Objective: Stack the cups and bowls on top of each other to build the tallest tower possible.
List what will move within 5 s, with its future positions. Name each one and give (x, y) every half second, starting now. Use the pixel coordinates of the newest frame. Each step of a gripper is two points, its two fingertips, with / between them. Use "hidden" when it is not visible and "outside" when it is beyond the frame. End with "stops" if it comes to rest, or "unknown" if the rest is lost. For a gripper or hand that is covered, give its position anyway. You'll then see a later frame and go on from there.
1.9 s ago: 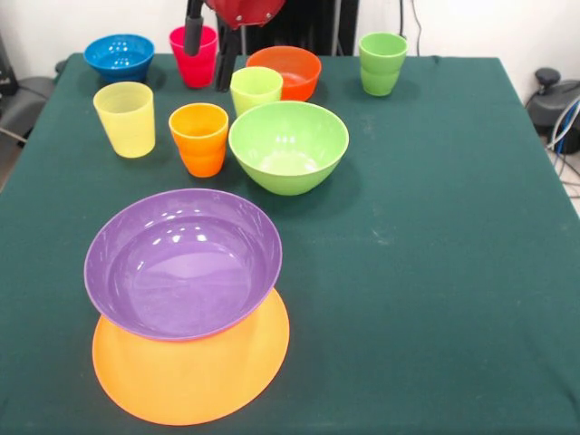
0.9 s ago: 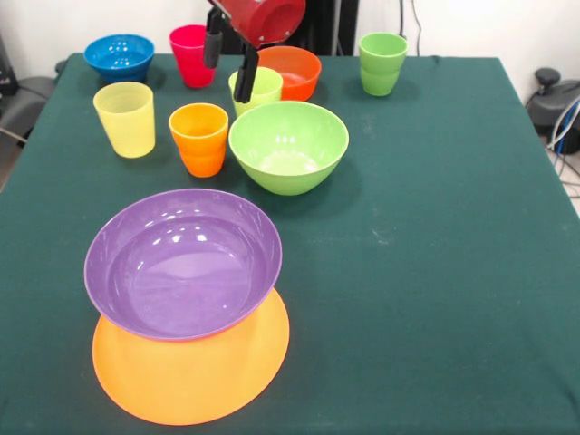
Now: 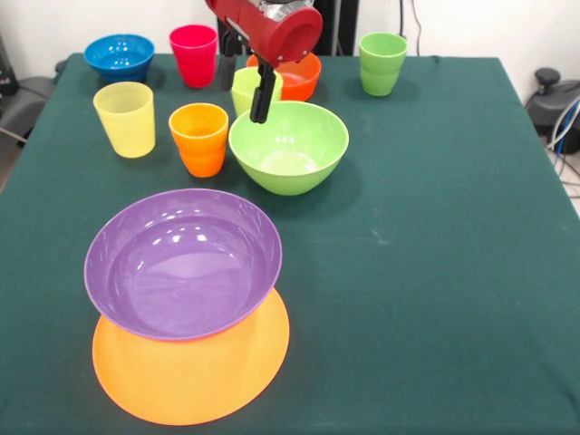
gripper: (255, 118)/(230, 93) (255, 118)/(231, 94) (257, 118)/(233, 93) (269, 103)/(246, 80) (288, 75)/(267, 53) (292, 74)/(272, 53) (315, 87)/(295, 69) (334, 82)/(314, 65) (339, 80)/(319, 63) (333, 96)/(314, 80) (334, 100)/(315, 85)

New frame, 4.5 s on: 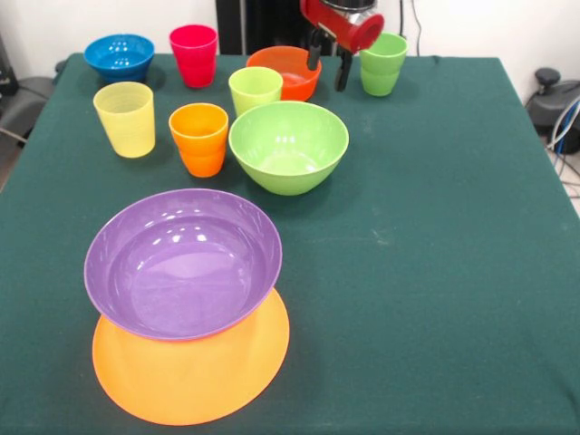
small orange bowl: (284, 73) (284, 73) (284, 73) (284, 73) (284, 73) (284, 73) (284, 73) (284, 73) (281, 73) (279, 72) (273, 68)
gripper: (335, 90)/(316, 74) (333, 100)/(314, 85) (335, 100)/(316, 85) (333, 95)/(315, 80) (325, 87)/(308, 71) (312, 92)/(294, 77) (304, 95)/(287, 80) (306, 95)/(289, 81) (305, 99)/(288, 85) (302, 102)/(285, 88) (295, 95)/(295, 95)

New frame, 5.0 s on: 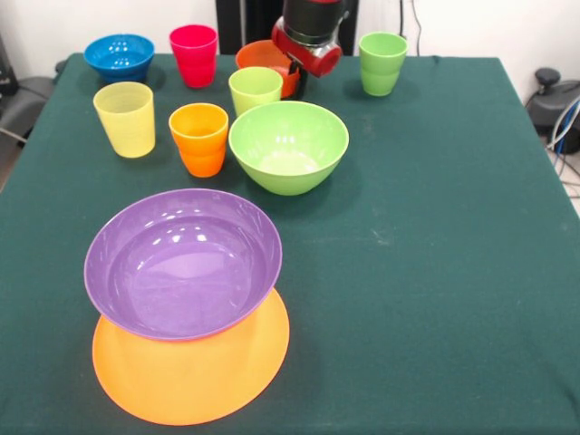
small orange bowl: (272, 68) (270, 67) (270, 52) (274, 35) (274, 23) (266, 19) (239, 54) (221, 72) (201, 76) (181, 124) (172, 162)
gripper: (295, 95)/(295, 95) (294, 91)/(294, 91) (296, 73)/(296, 73) (303, 61)/(303, 61) (305, 46)/(305, 46) (297, 47)/(297, 47) (275, 86)/(275, 86) (259, 106)/(259, 106) (243, 116)/(243, 116) (224, 166)/(224, 166) (216, 213)/(216, 213)

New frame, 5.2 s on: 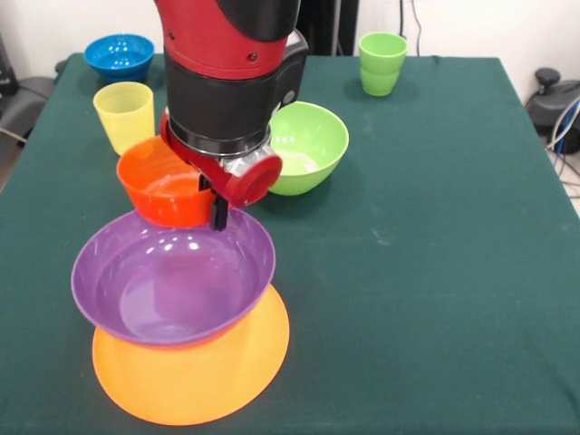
small orange bowl: (169, 179) (154, 206) (149, 214) (143, 211) (141, 209) (144, 209) (148, 208) (152, 212) (162, 224) (163, 236) (151, 260)
wide purple bowl: (173, 272) (158, 314) (157, 328) (157, 340) (160, 363) (159, 433) hidden hidden hidden hidden hidden
gripper: (212, 224)/(212, 224) (199, 253)/(199, 253) (196, 259)/(196, 259) (190, 256)/(190, 256) (188, 253)/(188, 253) (189, 253)/(189, 253) (192, 251)/(192, 251) (194, 254)/(194, 254) (202, 269)/(202, 269) (203, 276)/(203, 276) (194, 303)/(194, 303)

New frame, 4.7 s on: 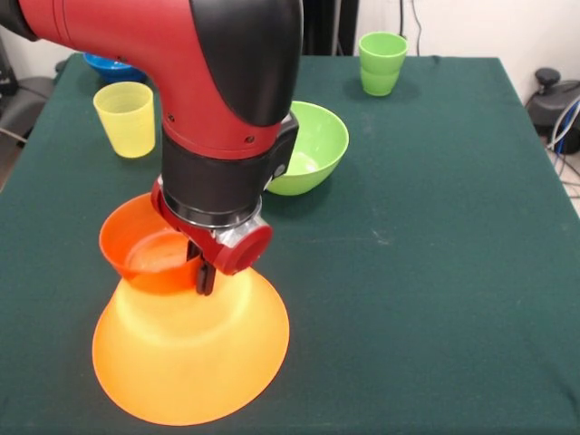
small orange bowl: (160, 241) (145, 272) (139, 289) (141, 291) (151, 284) (158, 277) (159, 276) (159, 276) (161, 273) (163, 269) (169, 269)
gripper: (200, 286)/(200, 286) (189, 319)/(189, 319) (186, 337)/(186, 337) (191, 336)/(191, 336) (207, 323)/(207, 323) (213, 314)/(213, 314) (212, 316)/(212, 316) (213, 313)/(213, 313) (216, 308)/(216, 308) (217, 304)/(217, 304) (240, 311)/(213, 285)

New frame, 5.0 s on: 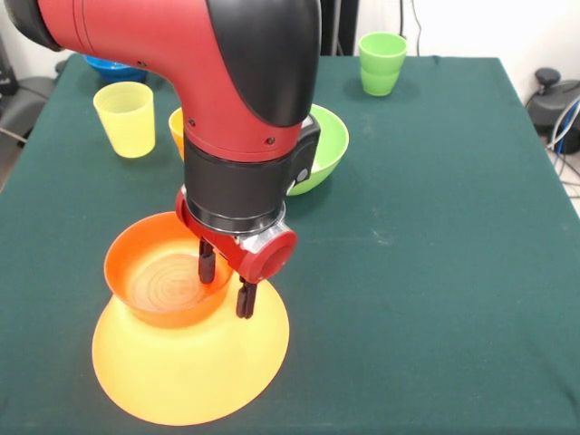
small orange bowl: (169, 269) (169, 269) (175, 264) stops
gripper: (240, 311)/(213, 285) (242, 310)/(215, 284) (245, 301)/(218, 275) (248, 285)/(222, 260) (247, 288)/(221, 264) (243, 292)/(217, 268) (241, 282)/(214, 257) (242, 256)/(216, 232) (258, 208)/(232, 185) (297, 166)/(270, 145) (337, 160)/(310, 141)

